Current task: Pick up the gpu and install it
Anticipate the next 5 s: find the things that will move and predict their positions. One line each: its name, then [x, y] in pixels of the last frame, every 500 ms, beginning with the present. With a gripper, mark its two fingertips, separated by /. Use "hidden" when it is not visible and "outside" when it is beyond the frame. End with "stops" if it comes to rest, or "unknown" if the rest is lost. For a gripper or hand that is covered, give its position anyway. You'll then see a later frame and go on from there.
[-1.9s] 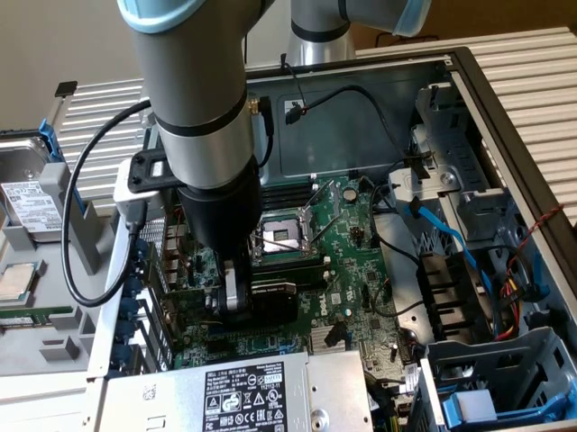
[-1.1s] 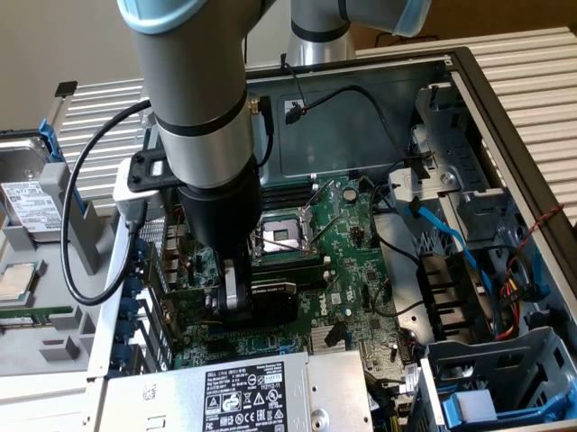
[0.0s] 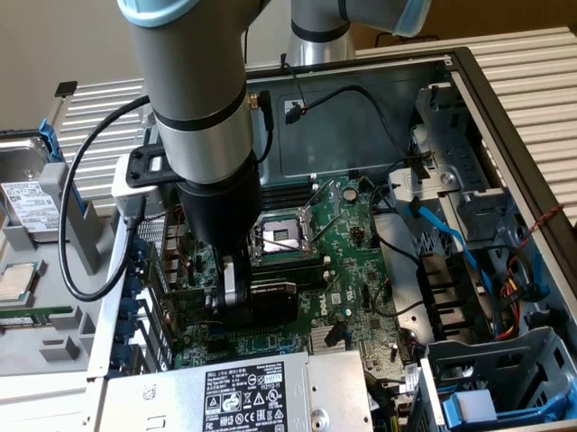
black two-finger gripper: [238, 326]/[238, 306] [238, 320]/[238, 303] [238, 314]/[238, 300] [237, 307]/[237, 297] [237, 301]/[237, 294] [237, 299]/[237, 292] [237, 298]/[237, 292] [237, 297]/[237, 291] [237, 296]/[237, 290] stops

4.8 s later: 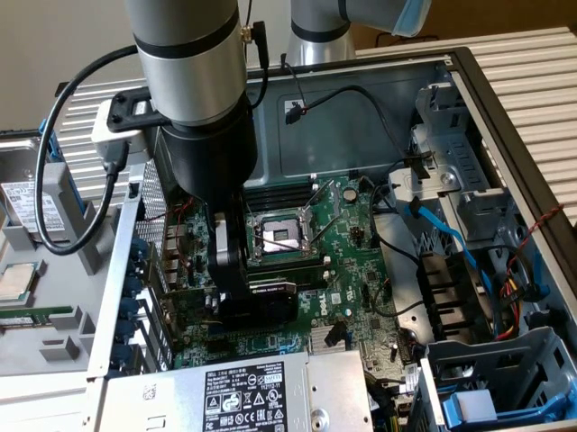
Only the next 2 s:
black two-finger gripper: [237, 296]/[237, 290] [236, 293]/[236, 281] [235, 290]/[236, 272] [234, 287]/[235, 263] [233, 283]/[234, 254]

